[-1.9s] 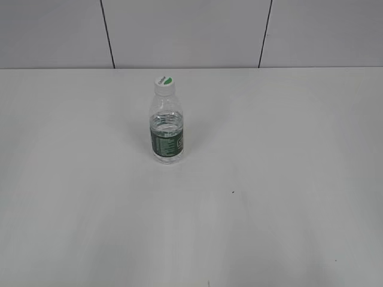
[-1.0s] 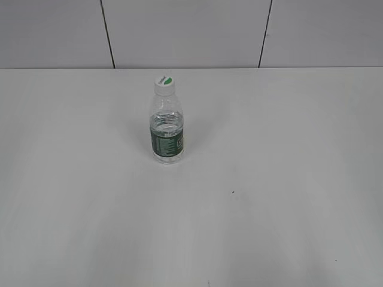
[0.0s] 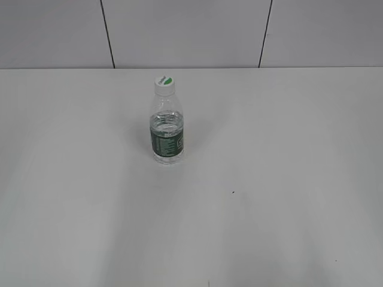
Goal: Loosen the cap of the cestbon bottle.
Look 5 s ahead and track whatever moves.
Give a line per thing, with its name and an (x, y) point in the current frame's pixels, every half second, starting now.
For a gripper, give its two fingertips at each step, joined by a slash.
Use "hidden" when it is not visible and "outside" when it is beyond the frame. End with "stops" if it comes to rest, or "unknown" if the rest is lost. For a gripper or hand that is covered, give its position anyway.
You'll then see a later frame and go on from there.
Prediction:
robot's left gripper: outside outside outside (38, 63)/(51, 67) (63, 84)/(75, 90) (71, 90)/(93, 103) (91, 111)/(112, 128) (129, 117)/(141, 135) (154, 126)/(160, 142) (183, 126)/(188, 143) (184, 134)/(188, 149)

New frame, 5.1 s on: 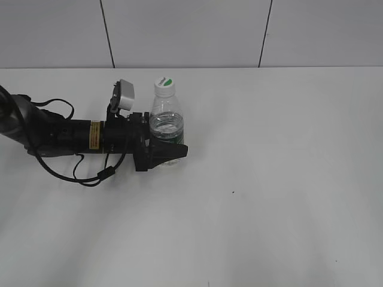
clear water bottle with green label: (166, 126) (167, 127) (168, 126) (179, 133) (183, 135) stops
white and green bottle cap: (165, 85) (165, 84) (166, 82) (179, 89) (184, 92) stops
robot's left gripper: (184, 134)/(188, 149) (185, 136)/(188, 149) (185, 135)/(189, 147) (196, 141)/(199, 156) (201, 144)/(203, 160) stops
robot's right gripper: outside outside outside outside outside (374, 64)/outside (267, 66)/(294, 71) (209, 75)/(234, 78) (185, 75)/(211, 78) (169, 85)/(196, 88) (169, 85)/(196, 87)

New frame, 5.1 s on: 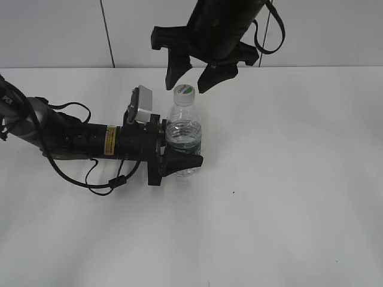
robot's right gripper: (169, 86)/(196, 89) (173, 96)/(194, 98) (176, 98)/(194, 99) (179, 102)/(195, 97) (181, 107)/(190, 97) (187, 111)/(186, 97) (190, 112)/(184, 97) (188, 113)/(183, 98) (190, 122)/(184, 99) (179, 115)/(183, 93) (179, 106)/(196, 90)

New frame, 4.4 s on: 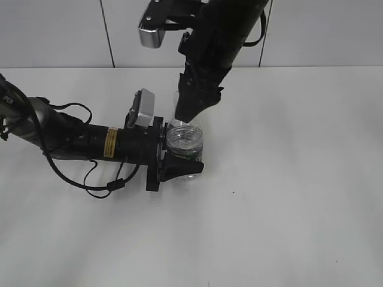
robot's right gripper: (181, 118)/(183, 95) (178, 106)/(193, 89) (171, 100)/(199, 94) (167, 101)/(196, 100) (170, 101)/(192, 100) (175, 102)/(192, 100) (180, 106)/(187, 95) (184, 107)/(183, 93) (188, 108)/(180, 93) (187, 108)/(180, 93) (186, 114)/(176, 92)

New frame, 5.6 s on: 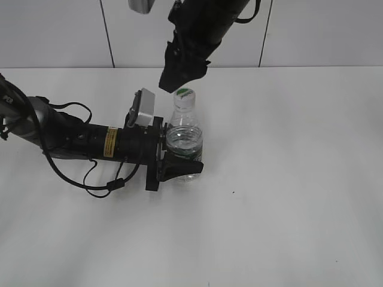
white and green bottle cap: (184, 97) (184, 96) (184, 94) (184, 94) (184, 94) (184, 94) (185, 94) (184, 93) (184, 93) (184, 93) (189, 81)
robot's right gripper: (166, 87)/(170, 65) (168, 73)/(196, 71) (178, 68)/(209, 74) (167, 89)/(197, 95) (170, 89)/(197, 94) (170, 91)/(197, 96) (173, 95)/(192, 98) (175, 98)/(190, 93) (181, 101)/(185, 89) (185, 102)/(183, 88) (184, 90)/(183, 76)

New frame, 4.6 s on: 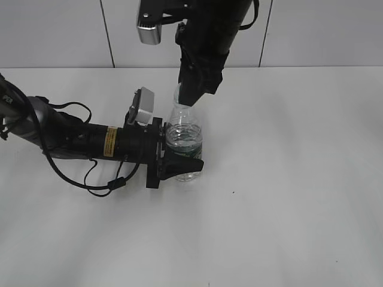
white and green bottle cap: (184, 93) (191, 77) (234, 60) (292, 64) (308, 100) (303, 137) (303, 139) (303, 141) (303, 144) (303, 146) (303, 147)
robot's right gripper: (185, 101)/(183, 87) (185, 86)/(185, 72) (216, 70)/(225, 59) (290, 56)/(305, 55) (303, 114)/(318, 114) (294, 138)/(308, 139) (294, 141)/(307, 141) (294, 142)/(308, 142) (295, 144)/(309, 144) (291, 142)/(312, 142) (295, 92)/(317, 92)

